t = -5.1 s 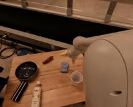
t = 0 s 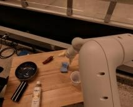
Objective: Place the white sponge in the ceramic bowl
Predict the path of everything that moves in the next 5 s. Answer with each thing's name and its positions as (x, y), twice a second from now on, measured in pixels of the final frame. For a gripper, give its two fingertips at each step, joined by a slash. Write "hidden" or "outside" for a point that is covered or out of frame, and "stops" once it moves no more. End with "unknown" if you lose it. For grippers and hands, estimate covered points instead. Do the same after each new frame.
blue sponge: (65, 67) (64, 67) (64, 67) (63, 67) (63, 67) (63, 67) stops
robot's right gripper: (59, 58)/(69, 64) (57, 57)/(68, 63) (57, 57)/(68, 63) (58, 59)/(69, 65) (60, 61)/(70, 68) (58, 62)/(68, 69) (58, 63)/(65, 67) (57, 62)/(61, 64) (56, 62)/(61, 64) (56, 59)/(65, 64) (57, 60)/(66, 66)

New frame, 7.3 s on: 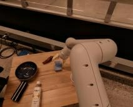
blue sponge: (58, 66) (57, 66) (57, 66) (56, 66) (55, 66) (55, 67) stops
robot's right gripper: (53, 61)/(62, 65) (53, 62)/(63, 65) (51, 64)/(61, 65) (51, 66)/(61, 67) (52, 66)/(61, 67) (52, 66)/(59, 66) (52, 64)/(55, 64) (50, 63)/(56, 63) (48, 59)/(60, 59) (46, 62)/(58, 60) (45, 65)/(57, 63)

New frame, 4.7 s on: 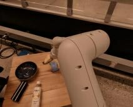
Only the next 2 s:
robot's right gripper: (45, 63)/(57, 62) (45, 64)/(57, 62) (45, 66)/(57, 64) (46, 69)/(57, 67) (49, 69)/(55, 68)

